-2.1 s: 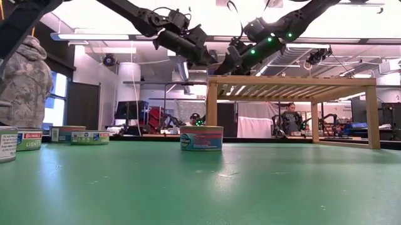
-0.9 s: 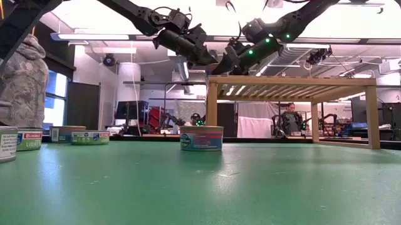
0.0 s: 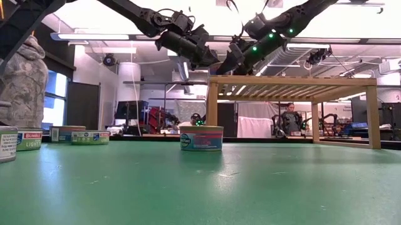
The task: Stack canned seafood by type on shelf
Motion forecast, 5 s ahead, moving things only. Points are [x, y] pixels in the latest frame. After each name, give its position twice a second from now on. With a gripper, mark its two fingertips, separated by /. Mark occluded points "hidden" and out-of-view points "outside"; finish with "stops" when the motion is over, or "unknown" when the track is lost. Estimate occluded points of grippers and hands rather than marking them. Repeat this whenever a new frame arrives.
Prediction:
blue and pink seafood can: [201, 138] [201, 138] [201, 138] [201, 138] [201, 138] [201, 138] [201, 138] [201, 138] [201, 138] [209, 137] [204, 139]
robot's left gripper: [220, 71]/[220, 71] [217, 76]/[217, 76] [217, 76]/[217, 76] [220, 67]/[220, 67] [220, 43]/[220, 43] [207, 33]/[207, 33] [186, 52]/[186, 52] [156, 108]/[156, 108] [168, 143]/[168, 143] [192, 147]/[192, 147] [209, 145]/[209, 145]
robot's right gripper: [217, 72]/[226, 79] [219, 71]/[227, 77] [224, 74]/[231, 79] [234, 62]/[242, 67] [235, 60]/[239, 66] [242, 41]/[241, 53] [263, 43]/[254, 64] [263, 119]/[260, 131] [224, 144]/[232, 145] [206, 137]/[217, 140] [201, 143]/[207, 146]

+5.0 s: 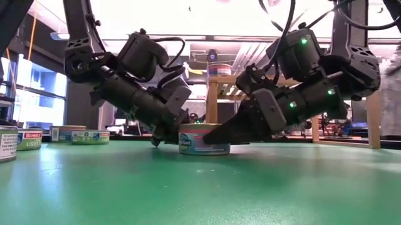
blue and pink seafood can: [204, 139] [212, 139] [212, 130] [227, 139] [225, 139] [226, 139] [226, 84] [226, 29] [225, 43] [224, 57] [223, 71]
robot's left gripper: [209, 145]/[209, 145] [187, 126]/[187, 126] [172, 133]/[172, 133] [181, 126]/[181, 126] [195, 141]/[195, 141] [199, 144]/[199, 144] [168, 149]/[168, 149] [167, 148]/[167, 148] [168, 145]/[168, 145] stops
robot's right gripper: [201, 143]/[207, 146] [214, 151]/[222, 152] [220, 119]/[223, 126] [243, 145]/[238, 147] [236, 142]/[228, 147] [228, 142]/[222, 143] [233, 131]/[228, 137] [229, 24]/[225, 46] [220, 56]/[229, 62] [218, 71]/[229, 76] [221, 76]/[230, 79]

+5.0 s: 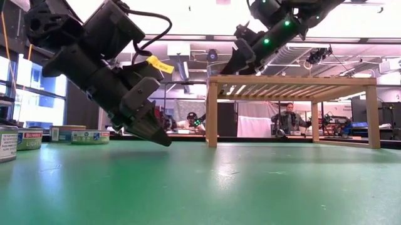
robot's left gripper: [169, 144]/[169, 144] [172, 141]/[172, 141] [174, 139]/[174, 139] [174, 139]/[174, 139] [174, 139]/[174, 139] [174, 139]/[174, 139] [174, 133]/[174, 133] [193, 75]/[193, 75] [215, 72]/[215, 72] [220, 72]/[220, 72] [203, 60]/[203, 60]
robot's right gripper: [221, 76]/[230, 79] [225, 73]/[234, 77] [225, 72]/[233, 76] [231, 68]/[239, 73] [242, 65]/[246, 73] [229, 71]/[237, 76] [231, 51]/[236, 59] [247, 62]/[251, 73] [250, 67]/[254, 78] [251, 66]/[254, 78] [254, 58]/[253, 71]

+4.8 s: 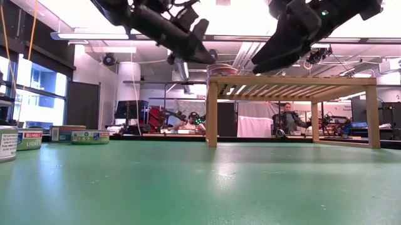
green and white tuna can: hidden hidden hidden hidden hidden [383, 146] [381, 146] [374, 147] [373, 148] [361, 147] [344, 146]
robot's left gripper: [215, 62]/[215, 62] [179, 69]/[179, 69] [146, 74]/[146, 74] [164, 82]/[164, 82] [194, 90]/[194, 90] [201, 88]/[201, 88] [208, 84]/[208, 84] [210, 84]/[210, 84] [261, 90]/[261, 90] [306, 129]/[306, 129] [309, 142]/[309, 142]
robot's right gripper: [252, 62]/[253, 73] [260, 53]/[252, 72] [246, 88]/[239, 99] outside outside [337, 74]/[339, 90] [371, 127]/[367, 134] [321, 70]/[319, 85] outside outside/[374, 143] [372, 147]/[340, 146]

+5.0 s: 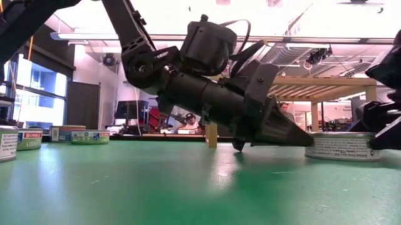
green and white tuna can: [343, 146] [334, 147] [332, 143] [329, 137] [274, 146] [271, 147] [266, 147] [260, 146] [255, 146] [259, 147] [271, 147]
robot's left gripper: [309, 142]/[309, 142] [308, 146]/[308, 146] [311, 145]/[311, 145] [259, 143]/[259, 143] [239, 157]/[239, 157] [233, 159]/[233, 159] [217, 152]/[217, 152] [237, 150]/[237, 150] [208, 156]/[208, 156] [211, 153]/[211, 153] [230, 136]/[230, 136]
robot's right gripper: [370, 148]/[339, 147] [356, 153]/[322, 147] [332, 150]/[314, 152] [354, 138]/[329, 149] [351, 118]/[330, 123] [316, 152]/[298, 147] [295, 159]/[279, 156] [279, 155]/[267, 153] [287, 167]/[274, 165] [288, 139]/[272, 139] [276, 132]/[261, 133]

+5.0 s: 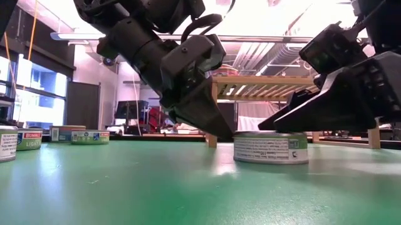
green and white tuna can: [271, 148] [271, 147] [274, 148] [270, 147] [266, 147] [263, 147] [263, 147] [260, 145] [255, 147] [266, 139] [276, 139]
robot's left gripper: [230, 136]/[230, 136] [230, 137]/[230, 137] [239, 146]/[239, 146] [241, 155]/[241, 155] [241, 154]/[241, 154] [221, 157]/[221, 157] [225, 154]/[225, 154] [227, 153]/[227, 153] [223, 154]/[223, 154] [217, 157]/[217, 157] [210, 161]/[210, 161]
robot's right gripper: [275, 133]/[261, 134] [307, 138]/[290, 138] [293, 148]/[276, 143] [285, 150]/[268, 147] [289, 152]/[271, 154] [295, 154]/[279, 156] [293, 152]/[272, 156] [270, 150]/[253, 147] [256, 155]/[245, 155] [280, 147]/[267, 154] [299, 147]/[283, 152]

